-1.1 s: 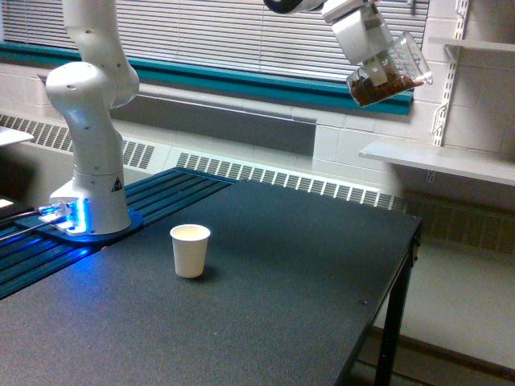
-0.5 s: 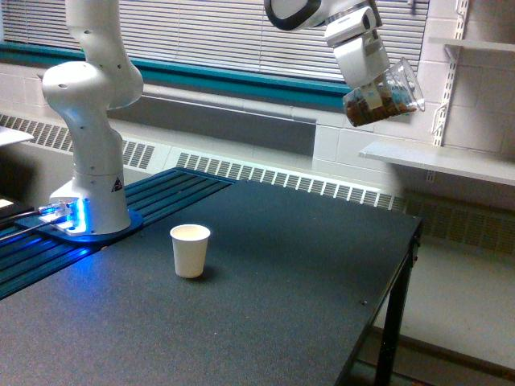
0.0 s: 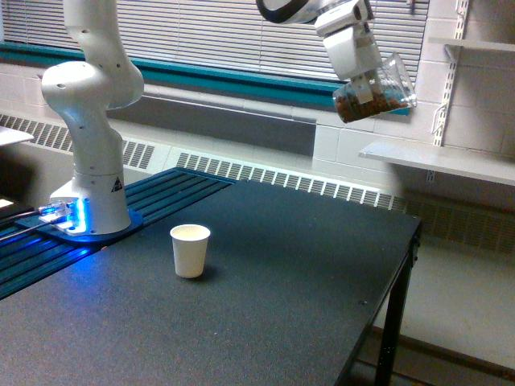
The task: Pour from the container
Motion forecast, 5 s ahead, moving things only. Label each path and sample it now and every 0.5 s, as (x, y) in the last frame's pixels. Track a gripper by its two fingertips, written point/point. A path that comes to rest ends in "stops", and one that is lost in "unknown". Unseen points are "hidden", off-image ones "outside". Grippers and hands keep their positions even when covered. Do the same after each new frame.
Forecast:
clear plastic container: (375, 91) (343, 100) (311, 109) (285, 121) (257, 136) (236, 143) (219, 153) (207, 159) (201, 159) (197, 157) (192, 155)
brown almonds: (366, 106) (334, 115) (302, 124) (275, 135) (247, 146) (228, 152) (217, 162) (212, 171) (209, 178) (205, 182) (201, 186)
gripper: (366, 101)/(367, 100) (335, 112)/(336, 112) (306, 118)/(307, 118) (280, 130)/(282, 130) (252, 143)/(254, 143) (232, 147)/(235, 147) (213, 160)/(216, 159) (203, 162)/(206, 162) (192, 164)/(195, 163) (190, 157)/(194, 156) (188, 155)/(191, 155)

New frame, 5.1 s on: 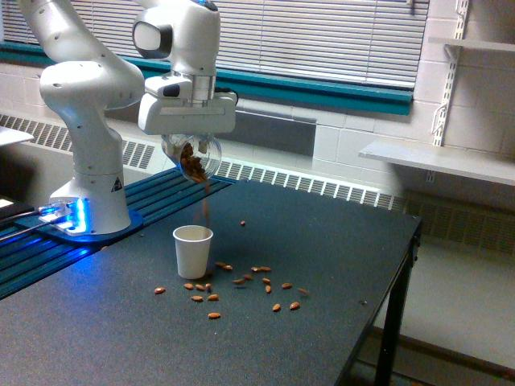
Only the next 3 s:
clear plastic container: (192, 154) (191, 153) (190, 151) (189, 149) (188, 147) (188, 145) (186, 143)
brown almonds: (200, 187) (201, 196) (202, 206) (210, 229) (219, 254) (223, 268) (222, 269)
gripper: (187, 155)/(191, 155) (186, 152)/(189, 152) (186, 150)/(189, 150) (185, 149)/(189, 149) (183, 147)/(187, 147) (184, 145)/(187, 145) (181, 143)/(185, 143)

